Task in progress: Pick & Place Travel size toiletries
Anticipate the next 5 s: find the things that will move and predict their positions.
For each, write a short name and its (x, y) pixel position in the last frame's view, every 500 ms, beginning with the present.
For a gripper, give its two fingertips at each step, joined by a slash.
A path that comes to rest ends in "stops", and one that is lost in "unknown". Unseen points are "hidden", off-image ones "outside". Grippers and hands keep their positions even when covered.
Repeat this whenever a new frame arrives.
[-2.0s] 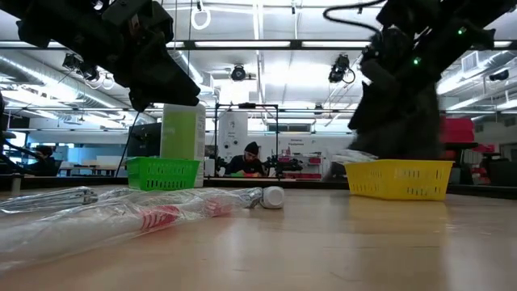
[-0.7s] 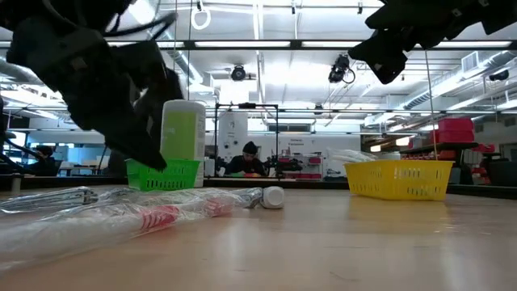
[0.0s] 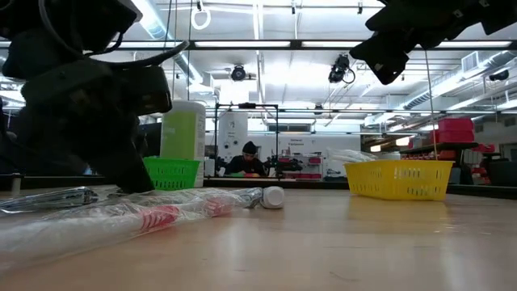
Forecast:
silver nail clipper: (131, 194) (249, 103) (286, 76) (287, 79) (288, 80) (292, 82) hidden hidden hidden hidden hidden
robot's left gripper: (154, 204)/(152, 201) (247, 111)/(247, 105) (285, 76)/(287, 71) (285, 79)/(287, 75) (285, 80)/(287, 76) (284, 82)/(289, 73) (279, 91)/(287, 81) (274, 93)/(285, 84) (274, 93)/(285, 84) (272, 99)/(281, 91) (277, 98)/(284, 86)
robot's right gripper: (369, 29)/(354, 54) (351, 42)/(342, 62) (317, 65)/(309, 81) (302, 68)/(299, 83) (301, 73)/(300, 78) (325, 72)/(323, 78) outside outside outside outside outside

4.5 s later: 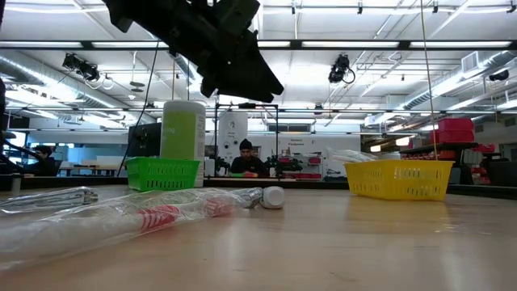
small toothpaste tube with white cap: (260, 197) (260, 197) (260, 197) (260, 197) (260, 197) (260, 197) (281, 198) (291, 198) (286, 197) (279, 197) (277, 194)
robot's left gripper: (272, 99)/(281, 91) (277, 98)/(284, 86) (249, 126)/(252, 118) (245, 129)/(243, 126) (261, 124)/(270, 111) (261, 180)/(278, 168) (264, 203)/(282, 192) (276, 196)/(295, 183) (271, 201)/(290, 187) (281, 193)/(298, 179) (284, 191)/(291, 186)
robot's right gripper: outside outside outside/(378, 23) (340, 81)/(331, 99) (331, 118)/(326, 129) (331, 119)/(326, 129) (340, 129)/(331, 140) (341, 195)/(333, 198) (307, 205)/(305, 206) (300, 202)/(298, 202) (298, 201)/(297, 202)

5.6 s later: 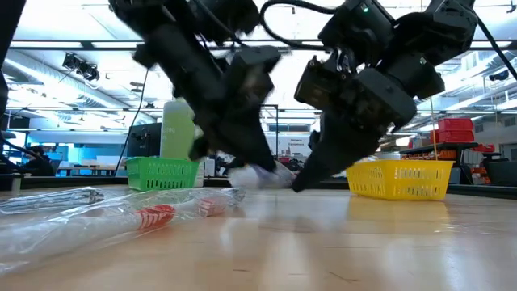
silver nail clipper: (224, 196) (224, 196) (224, 196) (224, 196) (224, 196) (224, 196) (225, 196) (230, 196) (292, 159) (380, 103) hidden
robot's left gripper: (275, 171)/(275, 171) (163, 76)/(163, 76) outside outside outside (72, 45)/(54, 36) outside outside outside (157, 6)/outside (235, 30)/(239, 18)
robot's right gripper: (298, 188)/(296, 190) (291, 176)/(289, 180) (295, 174)/(288, 183) (286, 171)/(283, 180) (251, 126)/(260, 145) (223, 142)/(235, 154) (222, 186)/(234, 188) (230, 199)/(236, 199) (269, 182)/(270, 182) (487, 47)/(478, 56) outside

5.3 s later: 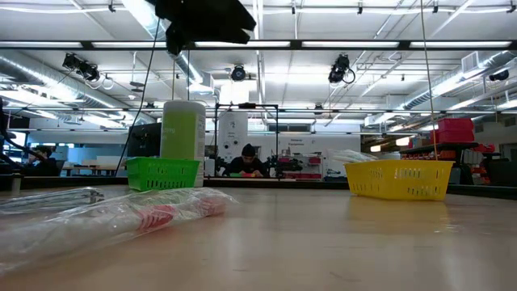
wrapped red and white toothbrush: (109, 225) (109, 225) (109, 225) (109, 225) (112, 224) (111, 213) (202, 117) (241, 24) (261, 13) (263, 15) (307, 33)
robot's left gripper: (249, 38)/(255, 25) (258, 42)/(262, 25) (250, 57)/(256, 24) (170, 178)/(184, 143) (197, 194)/(207, 176) (198, 212)/(196, 213) (252, 142)/(252, 142) outside outside outside (283, 1)/outside
robot's right gripper: outside outside outside outside/(432, 14) (435, 4)/(424, 20) (425, 20)/(414, 38) (365, 49)/(359, 63) (313, 18)/(310, 42) outside/(256, 10) (255, 5)/(255, 6) (284, 35)/(284, 36)

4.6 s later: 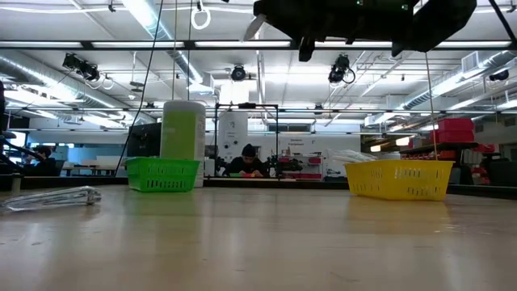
wrapped red and white toothbrush: (263, 15) (318, 37) (378, 105) (384, 152) (380, 159) stops
silver nail clipper: (53, 199) (53, 199) (53, 199) (54, 199) (55, 199) (56, 199) (56, 199) (51, 199) (50, 200) (121, 154) (209, 98)
robot's left gripper: outside (276, 12)/(283, 5) (266, 56)/(276, 48) (267, 67)/(277, 61) (241, 95)/(249, 87) (139, 152)/(152, 148) (91, 169)/(107, 167) (68, 192)/(82, 197) (61, 219)/(72, 225) (133, 163)/(137, 162) (222, 103)/(226, 98)
robot's right gripper: (255, 7)/(255, 8) (301, 49)/(301, 49) (386, 131)/(387, 132) (401, 165)/(403, 165) (377, 141)/(382, 143) (307, 94)/(313, 104) (311, 107)/(316, 115) (313, 107)/(317, 114) (313, 106)/(317, 114) (306, 98)/(311, 108) (306, 82)/(306, 97)

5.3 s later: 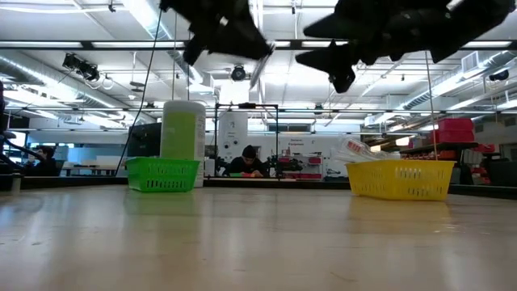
silver nail clipper: (262, 64) (287, 34) (290, 33) (314, 42) hidden hidden hidden hidden hidden hidden hidden
robot's left gripper: (263, 61)/(267, 57) (295, 14)/(299, 7) (292, 21)/(297, 14) (282, 43)/(290, 32) (271, 59)/(279, 51) (270, 62)/(277, 55) (270, 62)/(278, 54) (261, 49)/(265, 43) (212, 6)/outside (154, 3)/outside outside
robot's right gripper: (305, 41)/(298, 63) (283, 12)/(275, 42) (278, 26)/(277, 30) (292, 45)/(292, 48) (493, 43)/(486, 50) outside outside outside outside outside outside

